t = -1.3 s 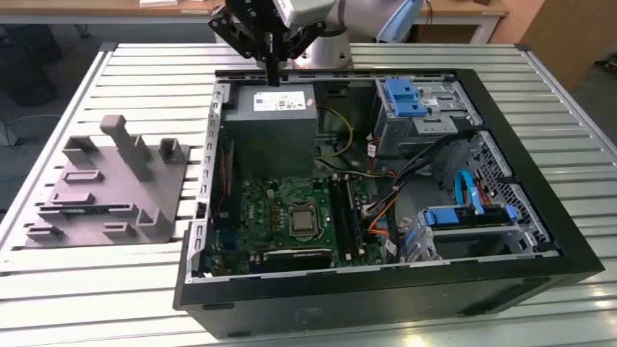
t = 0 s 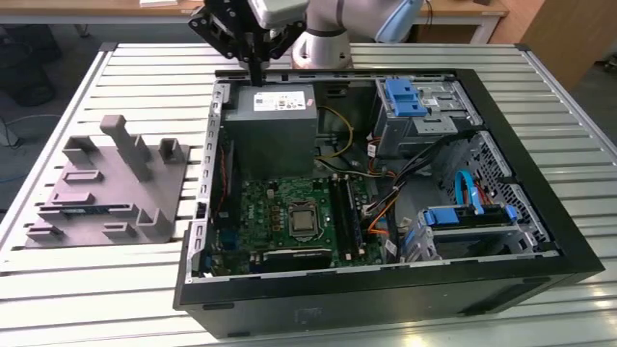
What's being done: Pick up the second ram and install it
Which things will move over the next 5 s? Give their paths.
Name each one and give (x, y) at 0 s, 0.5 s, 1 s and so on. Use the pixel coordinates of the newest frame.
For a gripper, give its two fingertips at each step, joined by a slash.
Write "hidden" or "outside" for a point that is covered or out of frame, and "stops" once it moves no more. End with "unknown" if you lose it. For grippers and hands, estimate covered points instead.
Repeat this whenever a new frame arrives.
gripper: (260, 88)/(260, 88) (242, 89)/(242, 89) (227, 90)/(227, 90) (216, 92)/(216, 92) (206, 94)/(206, 94) (199, 96)/(199, 96) (192, 98)/(192, 98) (186, 100)/(186, 100) (182, 102)/(181, 102) (177, 104)/(177, 104) (173, 107)/(172, 107)

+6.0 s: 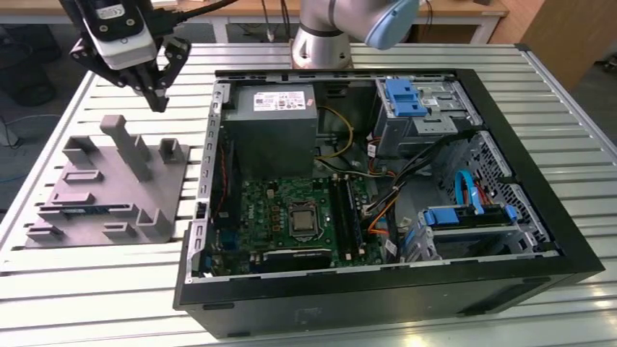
gripper: (164, 113)/(164, 113) (159, 119)/(158, 119) (144, 124)/(143, 124) (130, 129)/(130, 129) (117, 134)/(117, 134) (104, 138)/(104, 138) (93, 141)/(93, 141) (84, 145)/(84, 145) (76, 148)/(75, 148) (68, 150)/(68, 150) (62, 153)/(62, 153)

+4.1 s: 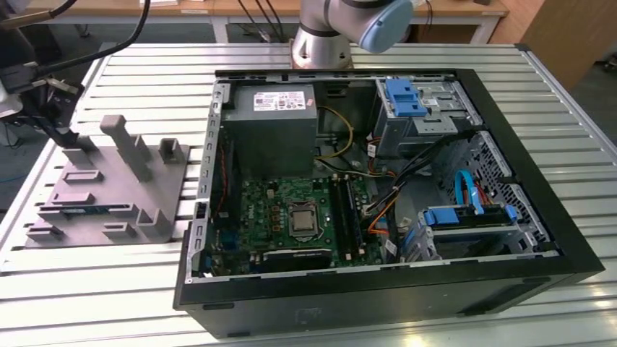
gripper: (74, 148)/(74, 148) (67, 151)/(67, 151) (61, 154)/(61, 154) (56, 156)/(56, 156) (48, 159)/(48, 159) (42, 163)/(42, 163) (45, 167)/(45, 167) (59, 170)/(59, 170) (65, 173)/(65, 173) (67, 176)/(67, 176) (69, 181)/(69, 181)

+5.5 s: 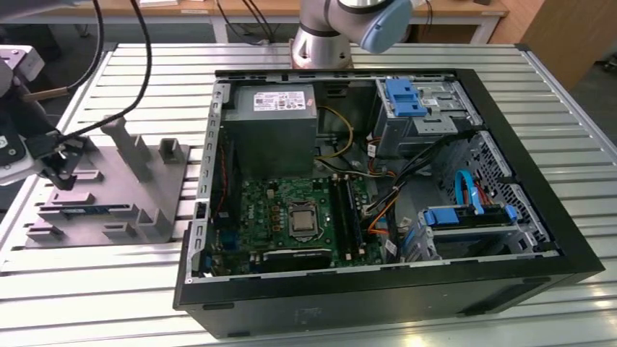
gripper: (73, 190)/(73, 190) (83, 195)/(83, 195) stops

